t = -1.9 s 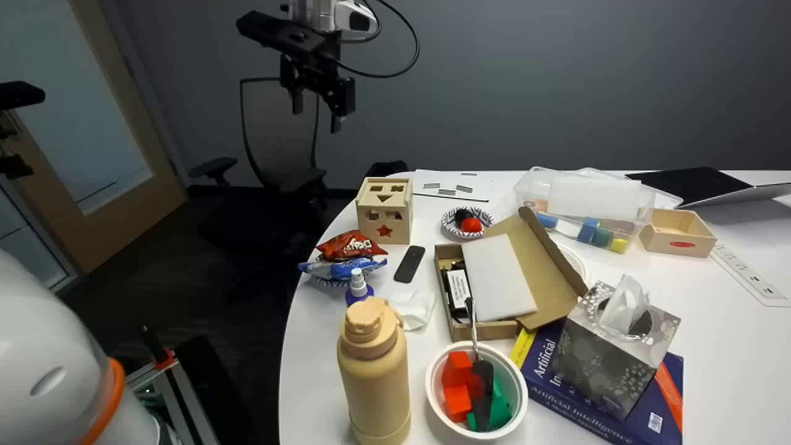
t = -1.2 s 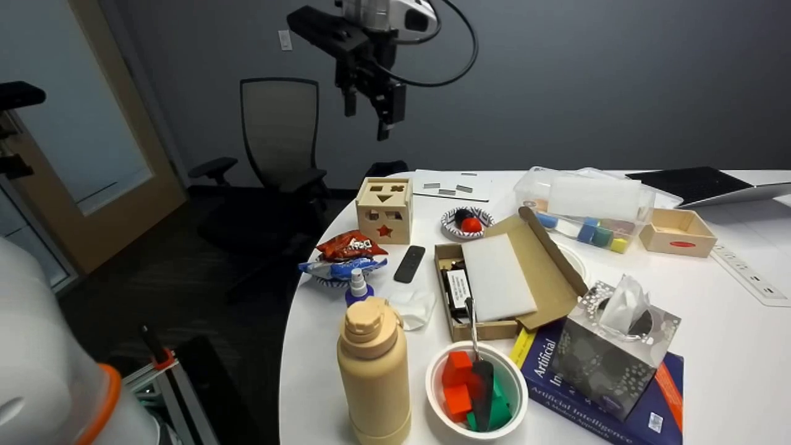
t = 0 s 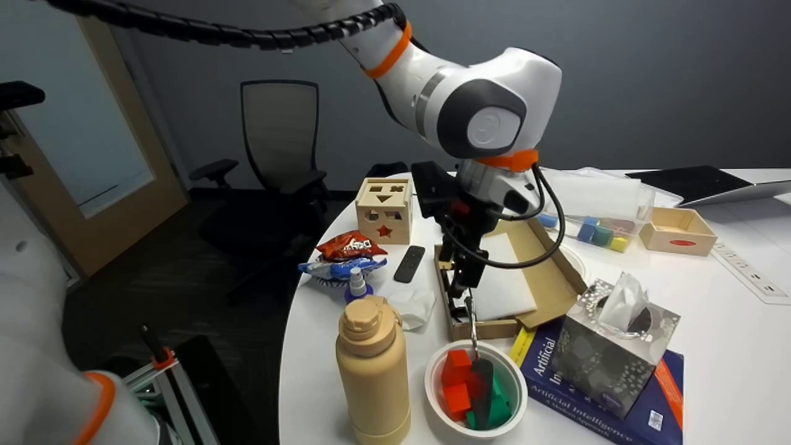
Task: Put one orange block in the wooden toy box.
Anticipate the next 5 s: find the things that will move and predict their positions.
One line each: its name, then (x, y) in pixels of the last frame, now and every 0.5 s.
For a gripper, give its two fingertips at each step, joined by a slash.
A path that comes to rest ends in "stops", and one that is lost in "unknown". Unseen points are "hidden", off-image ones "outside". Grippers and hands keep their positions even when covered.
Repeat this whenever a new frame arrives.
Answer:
orange rectangular block: (457, 370) (457, 370) (457, 370) (457, 370) (457, 369) (456, 369) (458, 363) (464, 345) (444, 263) (420, 179) (371, 134)
gripper: (454, 297)/(443, 264) (464, 342)/(457, 302) (465, 359)/(455, 317) (465, 369)/(453, 326) (468, 374)/(457, 332) (465, 371)/(459, 346) (464, 368)/(459, 351) (472, 348)/(467, 331) (473, 276)/(467, 262) (426, 169)/(417, 163) (373, 122)/(362, 121)

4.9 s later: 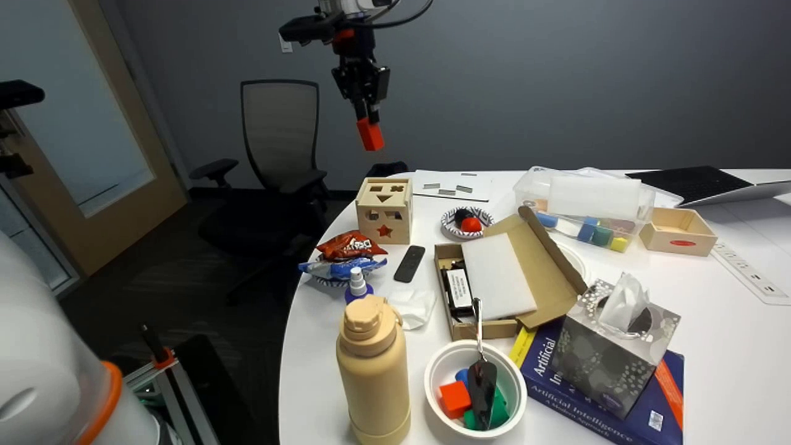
orange rectangular block: (371, 133) (370, 137) (367, 145) (367, 155) (371, 163) (374, 171) (374, 175) (375, 178) (376, 180) (376, 181) hidden
gripper: (376, 123)/(365, 122) (378, 125)/(365, 125) (372, 135)/(359, 136) (373, 146)/(361, 147) (377, 155)/(365, 154) (381, 163)/(370, 162) (383, 170)/(371, 168) (382, 171)/(371, 169) (384, 173)/(372, 171) (383, 174)/(371, 172) (392, 172)/(363, 167)

